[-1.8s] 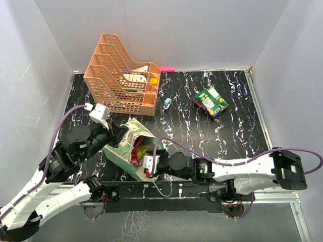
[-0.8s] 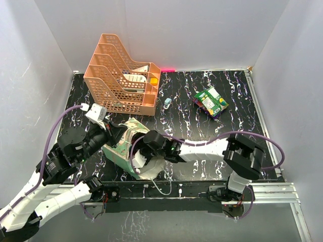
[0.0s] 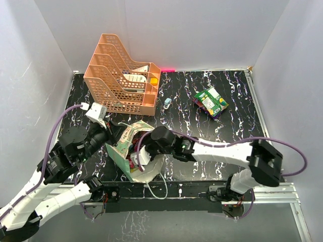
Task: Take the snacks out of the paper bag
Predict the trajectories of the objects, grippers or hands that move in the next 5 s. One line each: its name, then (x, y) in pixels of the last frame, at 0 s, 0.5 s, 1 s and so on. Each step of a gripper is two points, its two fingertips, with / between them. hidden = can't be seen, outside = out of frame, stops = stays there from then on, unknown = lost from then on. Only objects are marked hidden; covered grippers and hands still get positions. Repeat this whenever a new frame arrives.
purple snack packet: (135, 147) (143, 147) (151, 133) (193, 97) (214, 98) stops
robot's right gripper: (141, 141)/(140, 140) (144, 146)/(144, 144) (166, 128)/(167, 126) (200, 101)/(202, 100) (218, 96)/(219, 96) (222, 86)/(223, 86) (211, 91)/(212, 91) (205, 97)/(206, 97) (202, 98)/(205, 97) (190, 94)/(201, 90) (172, 130)/(182, 121)

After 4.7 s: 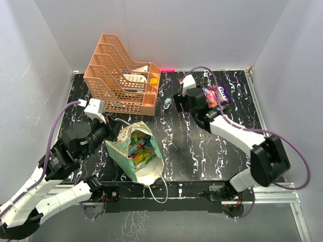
green-yellow snack packet: (142, 157) (142, 157) (142, 157) (142, 157) (141, 156) (141, 156) (143, 151) (147, 136) (152, 121) (173, 108) (199, 94)
robot's right gripper: (178, 102)/(192, 97) (165, 144)/(168, 133) (146, 176)/(141, 164) (145, 170)/(142, 162) (141, 168)/(139, 161) (140, 162)/(139, 160) (143, 159)/(143, 158) (153, 144)/(154, 142) (167, 122)/(168, 120) (185, 98)/(187, 96) (206, 87)/(207, 87)

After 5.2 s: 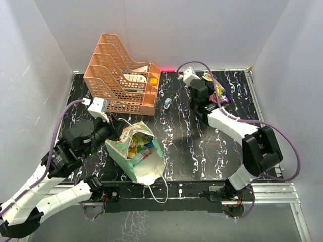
green paper bag: (135, 153) (135, 153) (135, 153) (135, 153) (135, 153) (135, 153) (135, 153) (135, 153) (134, 152) (132, 146) (132, 144)
green-yellow snack packet: (212, 88) (213, 89) (215, 91) (214, 92) (211, 93) stops
green-yellow snack packet: (134, 145) (134, 145) (134, 145) (134, 145) (134, 145) (134, 145) (134, 145) (134, 145) (134, 144) (132, 137) (130, 137)
robot's right gripper: (210, 83)/(211, 82) (213, 81)/(214, 80) (211, 89)/(212, 88) (205, 94)/(206, 93) (202, 98)/(205, 95) (184, 110)/(197, 103) (167, 143)/(172, 130) (143, 170)/(141, 156) (141, 153)/(139, 142) (137, 146)/(136, 135) (139, 147)/(139, 134)

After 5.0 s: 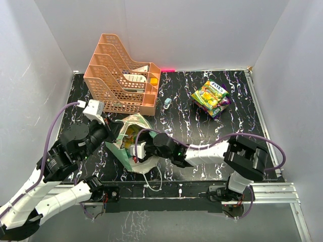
green-yellow snack packet: (130, 137) (130, 135) (130, 138) (130, 145) (146, 149) (182, 116) (210, 106) (231, 108) (230, 122) (230, 128) (231, 128)
robot's right gripper: (139, 147)/(139, 134) (133, 141)/(134, 129) (132, 134)/(132, 132) (137, 142)/(137, 140) (158, 145)/(159, 142) (193, 121)/(196, 120) (224, 112)/(226, 112) (245, 116)/(247, 116) (240, 128)/(242, 128) (223, 117)/(239, 124) (186, 131)/(194, 119)

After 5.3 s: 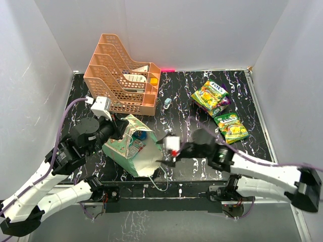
green paper bag: (132, 146) (132, 146) (129, 144) (128, 140) (131, 135) (132, 140) (132, 141) (130, 142) stops
teal snack packet: (134, 146) (134, 146) (130, 144) (128, 141) (129, 141) (131, 150) (141, 150) (169, 128) (221, 113) (246, 110) (239, 116)
robot's right gripper: (155, 160)/(156, 143) (141, 157)/(139, 145) (133, 156)/(130, 144) (125, 149)/(124, 141) (130, 139)/(130, 138) (136, 149)/(136, 147) (149, 148)/(149, 147) (178, 127)/(179, 126) (222, 102)/(223, 102) (256, 107)/(257, 107) (245, 113)/(246, 113)

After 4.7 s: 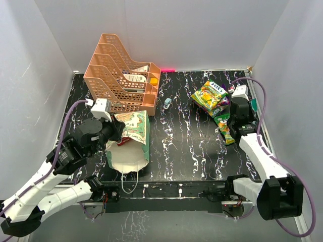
green paper bag: (128, 142) (128, 141) (128, 141) (128, 141) (130, 142) (134, 141) (135, 139) (136, 136) (139, 133) stops
teal snack packet: (244, 110) (236, 120) (234, 123) stops
red snack packet: (124, 140) (124, 139) (124, 139) (124, 139) (125, 140) (128, 141) (128, 141) hidden hidden (135, 140) (135, 141)
robot's left gripper: (124, 123)/(124, 123) (121, 123)/(122, 123) (122, 123)/(123, 123) (123, 122)/(123, 122) (128, 122)/(128, 122) (136, 124)/(137, 124) (138, 124)/(138, 124) (137, 125)/(138, 125) (138, 126)/(138, 126) (137, 126)/(138, 126) (135, 123)/(136, 123)
robot's right gripper: (252, 112)/(254, 111) (239, 115)/(240, 115) (225, 121)/(226, 121) (219, 115)/(232, 114) (168, 140)/(177, 132) (135, 170)/(137, 155) (141, 147)/(143, 135) (141, 137)/(143, 126) (142, 128)/(146, 117) (147, 123)/(148, 121) (144, 137)/(145, 135)

